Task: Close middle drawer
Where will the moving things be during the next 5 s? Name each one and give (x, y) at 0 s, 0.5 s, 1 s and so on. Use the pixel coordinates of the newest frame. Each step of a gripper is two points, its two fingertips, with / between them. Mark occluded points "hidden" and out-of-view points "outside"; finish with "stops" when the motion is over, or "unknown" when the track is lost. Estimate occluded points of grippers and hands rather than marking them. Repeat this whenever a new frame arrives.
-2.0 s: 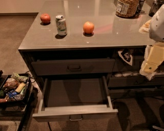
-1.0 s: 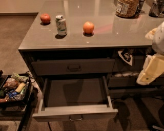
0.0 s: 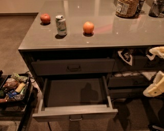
robot gripper: (150, 51)/(145, 94) (149, 51)/(145, 95) (143, 52)/(143, 96) (137, 59)/(138, 104) (132, 66)/(132, 109) (130, 68)/(129, 110) (126, 75)/(125, 116) (124, 87)/(122, 126) (122, 98)/(120, 130) (121, 101)/(117, 130) (116, 101)/(112, 130)

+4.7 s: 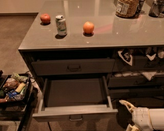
robot gripper: (120, 101)/(117, 130) (113, 101)/(110, 130) (109, 104)/(107, 125) (108, 110)/(107, 118) (108, 113)/(107, 115) (104, 118)/(104, 120) (98, 125)/(97, 126) (96, 122)/(95, 123) (94, 118)/(93, 120) (92, 117)/(91, 118) (92, 117)/(91, 119)

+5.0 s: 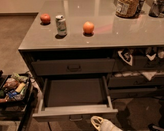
gray drawer with metal handle: (75, 98) (75, 98) (75, 98) (75, 95) (75, 91) (75, 84) (75, 84) (75, 81) (75, 79) (75, 77) (75, 75)
robot gripper: (92, 117)/(91, 119) (92, 118)/(91, 120) (93, 117)/(91, 119) (92, 114)/(91, 115) (93, 109)/(92, 110) (91, 100)/(89, 102) (89, 98)/(88, 100) (88, 95)/(87, 97) (86, 93)/(85, 94) (87, 89)/(86, 91) (87, 86)/(86, 88)

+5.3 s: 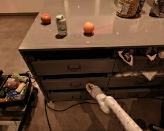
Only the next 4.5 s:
robot gripper: (87, 84)/(86, 85) (87, 84)/(86, 85) (87, 86)/(85, 88) (87, 90)/(86, 92) (90, 95)/(89, 96) (93, 99)/(92, 100) (94, 99)/(92, 101) (96, 98)/(94, 99) (102, 94)/(100, 96) (103, 93)/(102, 95)

